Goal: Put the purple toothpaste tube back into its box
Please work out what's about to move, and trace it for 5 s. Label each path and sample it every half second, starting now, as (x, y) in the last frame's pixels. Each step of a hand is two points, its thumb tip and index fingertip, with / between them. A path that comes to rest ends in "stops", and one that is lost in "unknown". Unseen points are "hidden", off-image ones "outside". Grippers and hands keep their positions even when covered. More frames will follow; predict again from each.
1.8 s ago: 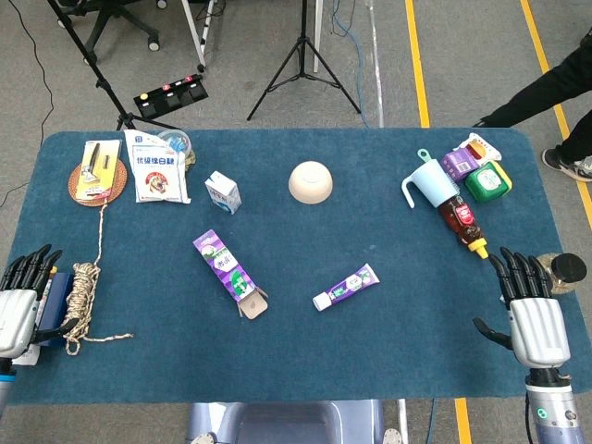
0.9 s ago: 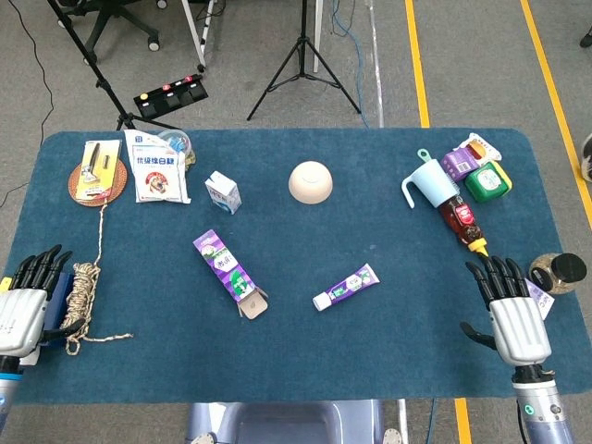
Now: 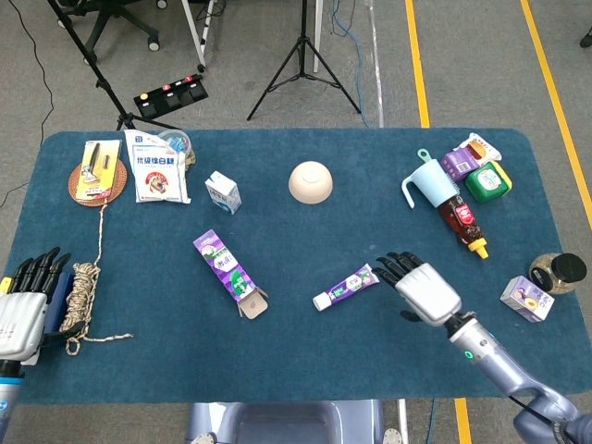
purple toothpaste tube: (347, 287) (347, 287) (347, 287) (347, 287) (344, 286) (344, 282) (356, 277) (370, 273) (382, 269) (388, 265) (388, 267)
left robot hand: (84, 323)/(70, 253) (87, 316)/(72, 250) (88, 316)/(74, 250) (87, 316)/(73, 250) (87, 316)/(72, 250) (91, 316)/(79, 249) (114, 297)/(117, 230) (161, 284)/(180, 237) (205, 274)/(237, 243) (231, 276)/(258, 248) (231, 278)/(253, 255)
right robot hand: (401, 314)/(373, 270) (364, 304)/(331, 271) (363, 295)/(338, 265) (359, 292)/(336, 267) (356, 290)/(337, 268) (361, 291)/(341, 265) (369, 288)/(357, 260) (382, 285)/(372, 257) (395, 282)/(387, 253) (401, 279)/(395, 250) (401, 281)/(395, 251)

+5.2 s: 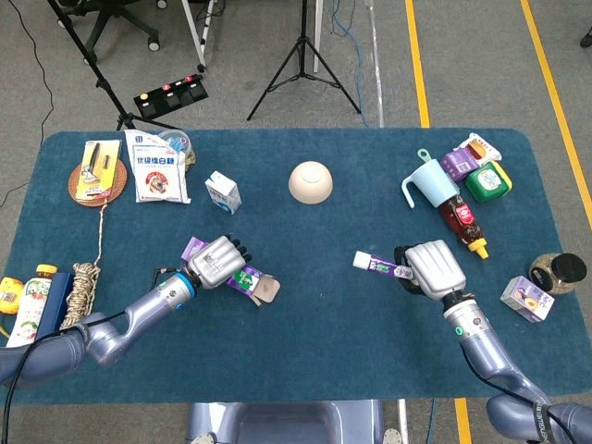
purple toothpaste tube: (388, 267) (368, 280) (346, 292) (336, 290) (326, 289) (323, 290) (326, 281) (324, 281) (321, 279) hidden hidden
purple toothpaste box: (228, 269) (234, 259) (249, 260) (257, 263) (265, 265) (265, 267) (261, 261) (269, 265) (276, 268) (281, 270) (295, 268)
left robot hand: (231, 279)/(251, 258) (235, 269)/(253, 244) (250, 271)/(269, 244) (258, 274)/(278, 246) (265, 277)/(286, 249) (266, 279)/(288, 251) (264, 273)/(283, 248) (273, 278)/(291, 253) (280, 281)/(298, 254) (285, 283)/(300, 250) (300, 283)/(315, 248)
right robot hand: (401, 281)/(395, 252) (381, 293)/(374, 264) (362, 304)/(352, 274) (352, 303)/(341, 272) (343, 301)/(330, 270) (340, 302)/(327, 270) (342, 294)/(329, 265) (338, 292)/(327, 264) (327, 288)/(318, 259) (309, 282)/(301, 247) (321, 263)/(309, 209)

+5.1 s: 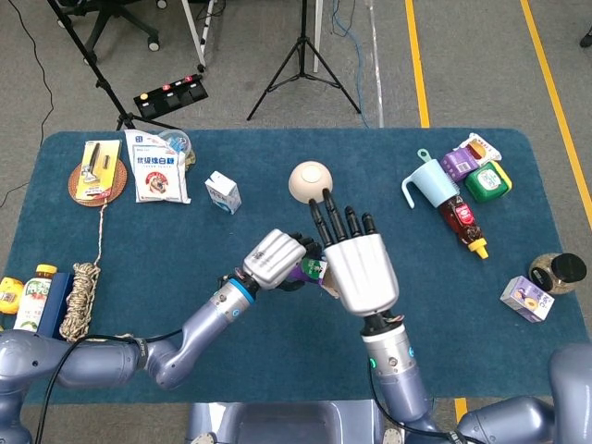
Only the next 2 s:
purple toothpaste box: (298, 267) (296, 261) (270, 251) (258, 252) (259, 252)
left robot hand: (303, 283)/(319, 248) (296, 277)/(313, 243) (267, 266)/(285, 233) (253, 268)/(272, 225) (229, 268)/(252, 204)
right robot hand: (325, 258)/(312, 200) (404, 215)/(397, 148) (418, 219)/(409, 170) (431, 237)/(425, 190) (432, 258)/(434, 203)

